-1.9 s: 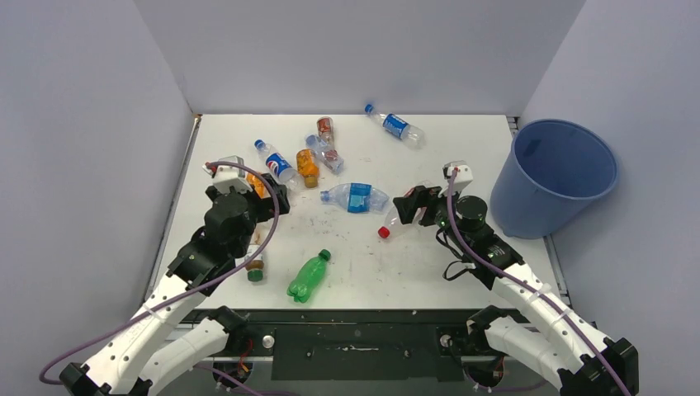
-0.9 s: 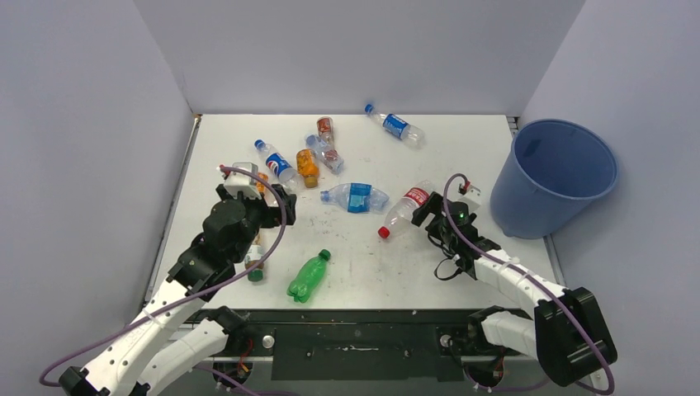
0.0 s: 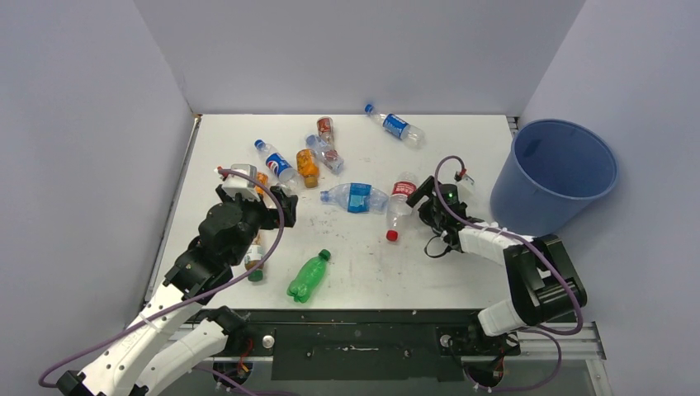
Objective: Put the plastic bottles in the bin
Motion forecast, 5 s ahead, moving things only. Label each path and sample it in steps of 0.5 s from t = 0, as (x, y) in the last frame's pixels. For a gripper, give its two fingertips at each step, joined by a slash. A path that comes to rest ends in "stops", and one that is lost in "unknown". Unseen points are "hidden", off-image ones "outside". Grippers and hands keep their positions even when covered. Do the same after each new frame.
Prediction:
clear bottle with red label and red cap: (400, 205) (399, 205) (399, 204) (387, 199) (358, 209) (350, 208) (346, 205) (346, 203) (341, 200) (344, 203) (366, 193)
robot's left gripper: (261, 194)/(295, 196) (263, 194)/(298, 197) (270, 194)/(304, 201) (321, 212)/(339, 238) (336, 226)/(344, 257) (339, 232)/(344, 261) (341, 233)/(346, 264) (345, 246)/(347, 255) (341, 238)/(344, 248) (342, 240)/(346, 250) (337, 229)/(350, 262)
robot's right gripper: (410, 196)/(431, 212) (393, 190)/(420, 199) (401, 200)/(416, 205) (379, 184)/(389, 180) (347, 199)/(351, 193) (341, 196)/(343, 189) (339, 195)/(341, 188) (341, 194)/(345, 186) (350, 186)/(369, 169) (327, 187)/(357, 172) (345, 183)/(363, 174)

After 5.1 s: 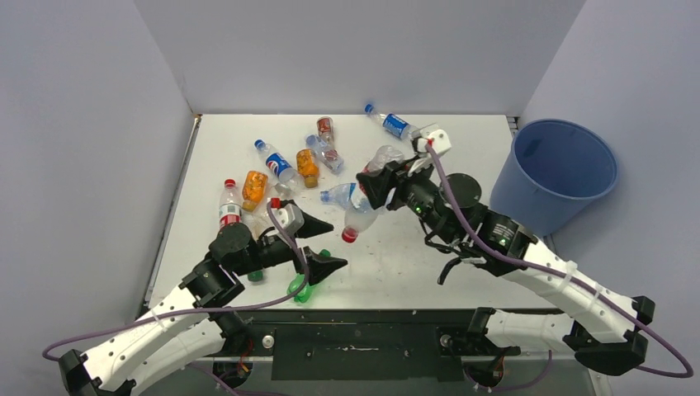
clear bottle with red label and red cap: (370, 191) (471, 121) hidden hidden hidden hidden hidden hidden hidden hidden hidden
blue bin: (553, 177) (553, 177) (553, 177) (553, 177) (553, 177) (555, 178) (555, 177) (554, 177) (549, 178) (482, 151) (452, 148)
robot's left gripper: (334, 227)/(347, 260) (322, 217)/(340, 248) (322, 217)/(341, 246) (322, 219)/(342, 247) (325, 220)/(344, 247) stops
robot's right gripper: (361, 172)/(381, 163) (476, 96)/(505, 103) (575, 79)/(599, 95) (569, 87)/(595, 105) (551, 89)/(587, 114) (516, 99)/(553, 119) (505, 122)/(538, 135) (509, 131)/(523, 136) (510, 137)/(515, 138) (459, 117)/(463, 118) (410, 124)/(415, 123)

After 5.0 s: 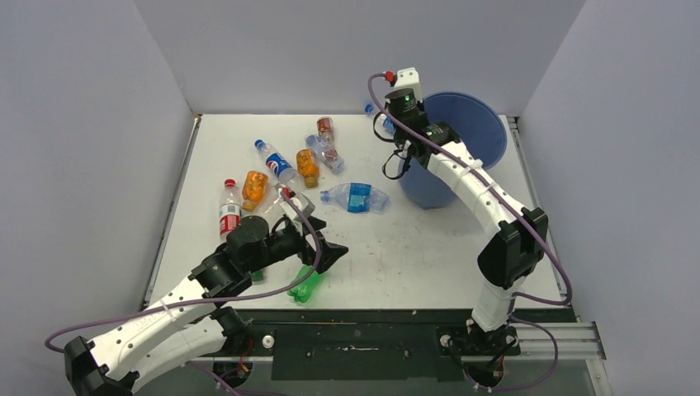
green bottle: (308, 277) (308, 277) (308, 277) (308, 277) (308, 277) (308, 277) (308, 274) (307, 242) (313, 211) (320, 221) (322, 225)
robot's left gripper: (327, 223)/(348, 247) (327, 224)/(348, 248) (326, 224)/(348, 248) (303, 212)/(332, 229) (303, 234)/(331, 253) (300, 254)/(324, 277) (302, 273)/(314, 284) (308, 241)/(320, 250) (319, 211)/(331, 224) (321, 217)/(332, 231) (324, 219)/(335, 233)
robot's right gripper: (410, 124)/(414, 123) (410, 130)/(414, 129) (403, 135)/(435, 126) (381, 137)/(420, 130) (373, 245)/(401, 236) (370, 240)/(397, 233) (373, 243)/(400, 235) (370, 238)/(396, 228) (365, 226)/(385, 210) (328, 225)/(352, 200) (314, 203)/(332, 187)

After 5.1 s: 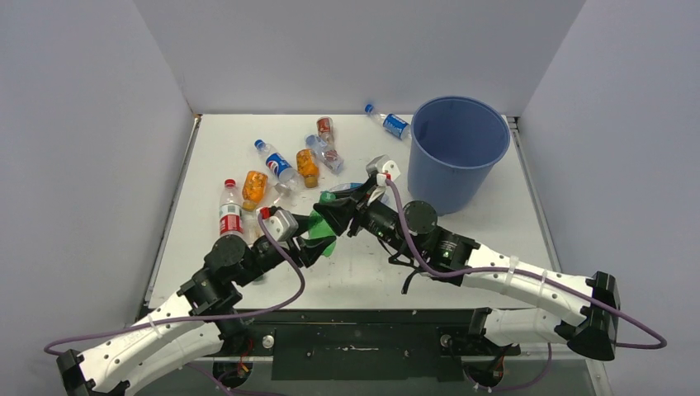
green bottle: (323, 225) (323, 223) (326, 221) (325, 222) (379, 162) (426, 142) (464, 141) (463, 151) stops
robot's left gripper: (324, 220)/(335, 234) (326, 216)/(346, 246) (332, 223)/(345, 244) (332, 225)/(345, 246) (316, 211)/(340, 242) (302, 203)/(332, 227) (298, 203)/(329, 223) (299, 204)/(331, 224) (295, 205)/(328, 223) (304, 201)/(334, 201) (312, 207)/(329, 185)
robot's right gripper: (316, 202)/(326, 194) (317, 205)/(325, 196) (323, 200)/(332, 191) (322, 200)/(329, 193) (357, 150)/(370, 144) (490, 67)/(504, 73) (477, 103)/(489, 107) (459, 108)/(486, 119) (412, 139)/(439, 134) (392, 209)/(415, 201) (385, 219)/(406, 211)

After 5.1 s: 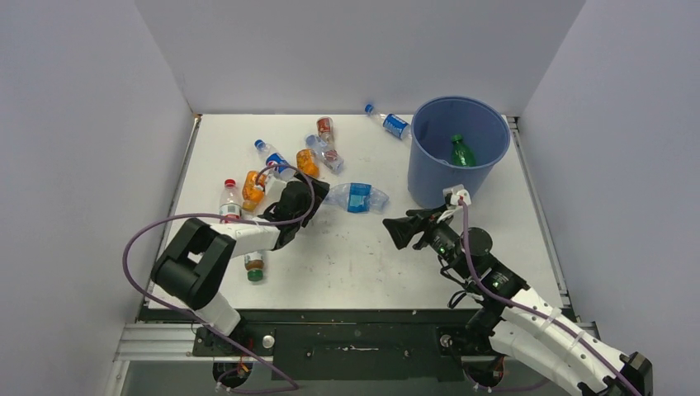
crushed clear bottle with light blue label: (355, 198) (357, 197) (365, 194) (372, 191) (372, 191) (372, 191) (372, 191) (371, 193) (366, 189) (329, 147) (333, 180)
clear bottle with red and white label: (230, 210) (228, 210) (221, 212) (213, 214) (196, 219) (180, 225) (164, 232) (157, 234) stops
small orange bottle: (254, 190) (252, 190) (243, 189) (235, 188) (234, 189) (233, 189) (233, 189) (233, 189) (233, 189) hidden (233, 189)
clear unlabelled bottle: (272, 205) (269, 203) (264, 200) (260, 197) (260, 198) (263, 198) (270, 198) stops
robot's left gripper: (311, 207)/(327, 184) (321, 200)/(326, 178) (328, 192)/(329, 185) (327, 198)/(327, 197) (331, 185)/(344, 168) (351, 211)/(369, 192) (352, 206)/(368, 187) (356, 197)/(363, 189) (356, 193)/(357, 191) (312, 148)/(313, 148) (324, 194)/(324, 195)
robot's right gripper: (385, 219)/(406, 211) (387, 220)/(409, 211) (390, 219)/(412, 211) (391, 221)/(414, 213) (391, 221)/(414, 213) (394, 222)/(416, 214) (395, 223)/(418, 215) (395, 223)/(418, 216) (398, 220)/(421, 212) (385, 217)/(409, 202) (356, 211)/(372, 191)

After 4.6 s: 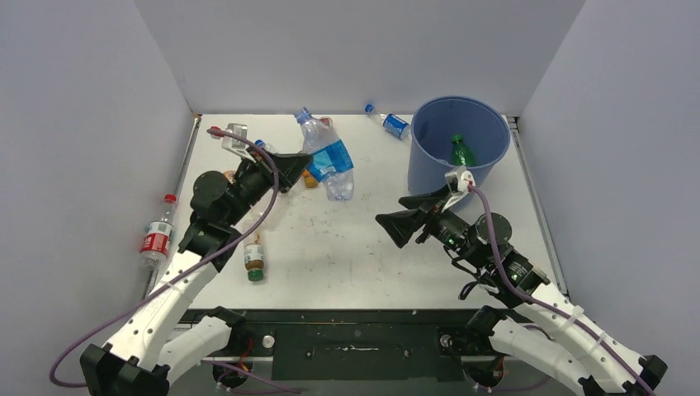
crushed clear bottle with light blue label: (327, 155) (335, 190) (341, 217) (339, 224) (337, 225) (336, 219) (333, 213) (326, 211) (324, 212) (325, 212) (395, 162)
robot's left gripper: (310, 155)/(311, 156) (325, 197)/(326, 199) (325, 203)/(331, 218) (327, 209)/(333, 236) (335, 219)/(334, 248) (342, 237)/(341, 245) (334, 226)/(337, 235) (325, 222)/(332, 231) (323, 221)/(330, 230) (324, 223)/(330, 231) (301, 205)/(328, 232)
robot's right gripper: (376, 216)/(398, 199) (352, 207)/(366, 187) (340, 201)/(341, 199) (352, 206)/(353, 203) (339, 214)/(342, 211) (340, 208)/(344, 205) (348, 212)/(375, 181) (319, 205)/(349, 180) (329, 187)/(351, 174) (327, 184)/(338, 178) (371, 150)/(385, 144)

